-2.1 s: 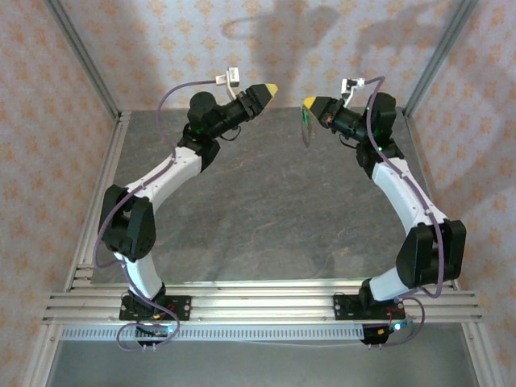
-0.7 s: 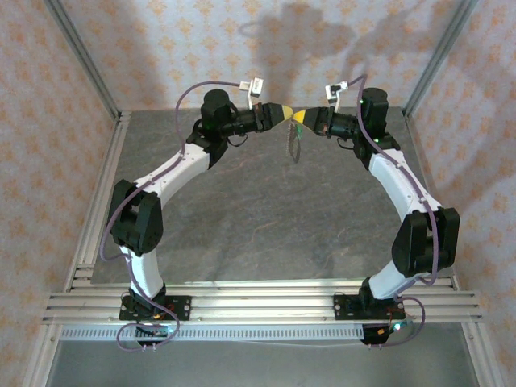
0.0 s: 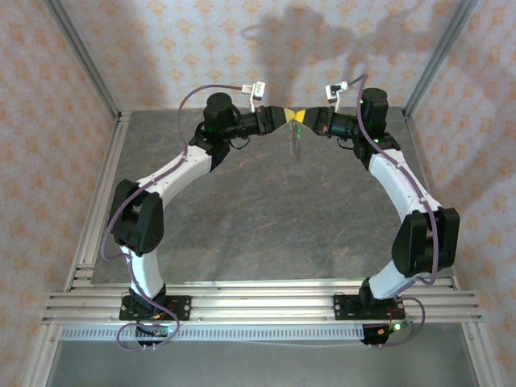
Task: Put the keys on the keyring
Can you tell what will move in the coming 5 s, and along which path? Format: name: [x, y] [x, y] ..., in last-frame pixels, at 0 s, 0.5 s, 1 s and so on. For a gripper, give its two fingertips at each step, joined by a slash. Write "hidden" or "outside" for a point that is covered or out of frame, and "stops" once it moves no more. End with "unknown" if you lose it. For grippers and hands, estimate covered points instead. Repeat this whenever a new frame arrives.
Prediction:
robot's right gripper: [296, 117]/[296, 117] [297, 116]/[297, 116] [300, 115]/[301, 116] [305, 111]/[306, 113] [302, 109]/[303, 111] [301, 112]/[302, 114] [299, 116]/[299, 116] [300, 119]/[300, 119] stops

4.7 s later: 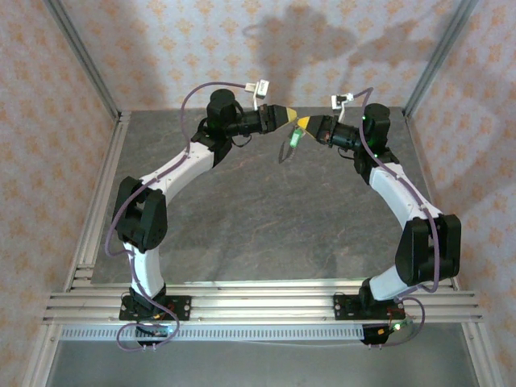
keyring with coil loop and green-tagged key: [291, 141] [292, 143] [295, 142] [295, 142] [296, 141] [296, 142] [302, 141] [305, 140] [304, 140] stops
robot's left gripper: [294, 115]/[295, 114] [296, 119]/[297, 118] [289, 120]/[292, 119] [291, 117]/[293, 115] [297, 117]/[298, 116] [300, 119]/[300, 119] [304, 123]/[304, 123] [304, 118]/[304, 118] stops
robot's right gripper: [300, 123]/[300, 123] [300, 122]/[300, 122] [302, 123]/[302, 123] [302, 122]/[302, 122] [303, 121]/[303, 121] [303, 121]/[303, 121] [313, 117]/[315, 119] [318, 123]/[320, 126] [312, 124]/[314, 126] [310, 124]/[311, 125] [309, 125]/[309, 125]

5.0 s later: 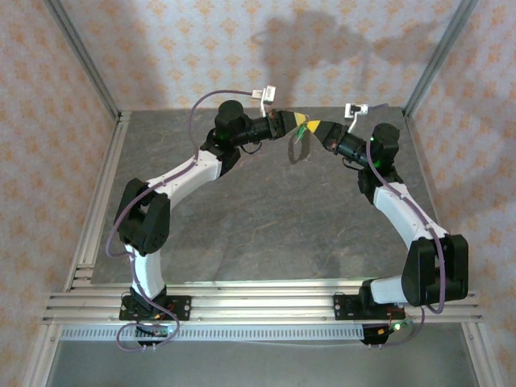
keyring with coil loop and green-tagged key: [300, 141] [296, 139] [294, 136] [294, 136] [292, 131] [294, 134] [296, 137] [299, 138] stops
robot's left gripper: [304, 118]/[304, 118] [302, 116]/[302, 116] [300, 114]/[300, 114] [298, 114]/[298, 114] [297, 109]/[297, 109] [296, 110]/[296, 110] [298, 114]/[298, 114] [304, 117]/[304, 117] stops
robot's right gripper: [309, 125]/[309, 125] [304, 126]/[304, 126] [302, 123]/[302, 123] [301, 123]/[301, 123] [297, 118]/[297, 118] [297, 119]/[297, 119] [298, 125]/[298, 125] [310, 139]/[311, 141] [322, 123]/[324, 127] [316, 108]/[317, 113] [312, 110]/[313, 114]

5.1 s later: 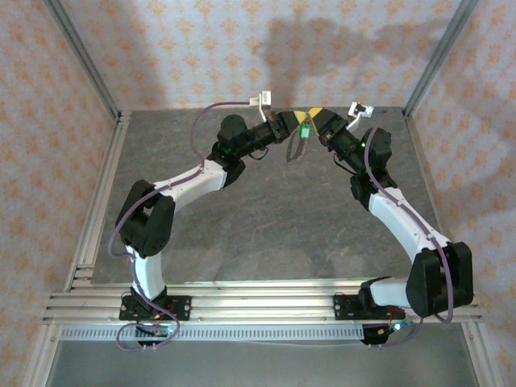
robot's left gripper: [304, 115]/[304, 115] [305, 113]/[305, 113] [303, 112]/[304, 112] [284, 99]/[288, 96] [287, 106]/[289, 106] [296, 120]/[298, 120] [299, 122]/[300, 122] [292, 117]/[296, 117] [292, 112]/[296, 112] [301, 116]/[304, 116] [288, 107]/[293, 107]
robot's right gripper: [311, 111]/[312, 114] [309, 112]/[309, 115] [308, 112]/[308, 112] [309, 115]/[309, 115] [303, 118]/[303, 118] stops

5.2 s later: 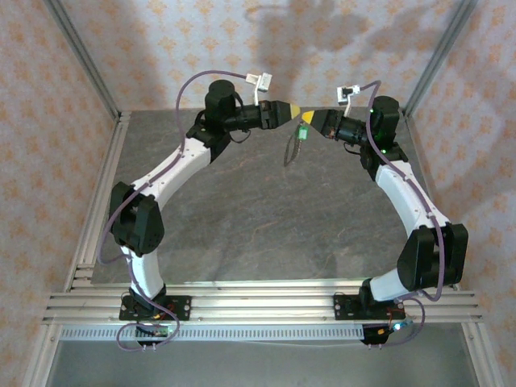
robot's left gripper: [294, 110]/[298, 110] [302, 115]/[304, 115] [301, 115]/[302, 115] [302, 117]/[302, 117] [305, 127]/[305, 127] [304, 117]/[304, 117] [305, 116]/[305, 116] [304, 117]/[304, 117] [304, 118]/[304, 118] [305, 115]/[305, 115] [305, 114]/[305, 114]
robot's right gripper: [304, 116]/[304, 116] [304, 116]/[304, 116] [304, 115]/[304, 115] [304, 116]/[304, 116] [322, 104]/[324, 107] [325, 124]/[329, 127] [319, 126]/[322, 127] [320, 125]/[325, 127] [318, 122]/[324, 123] [311, 125]/[318, 125] [312, 126]/[314, 127]

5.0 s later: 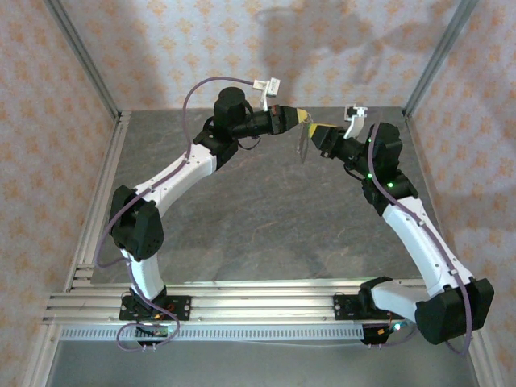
robot's right gripper: [312, 127]/[314, 127] [329, 126]/[334, 126] [321, 114]/[323, 117] [321, 110]/[322, 112] [316, 118]/[316, 119] [315, 122]/[315, 122] [306, 128]/[306, 128] [308, 132]/[309, 132] [333, 122]/[335, 123] [320, 113]/[321, 115] [313, 112]/[314, 112]

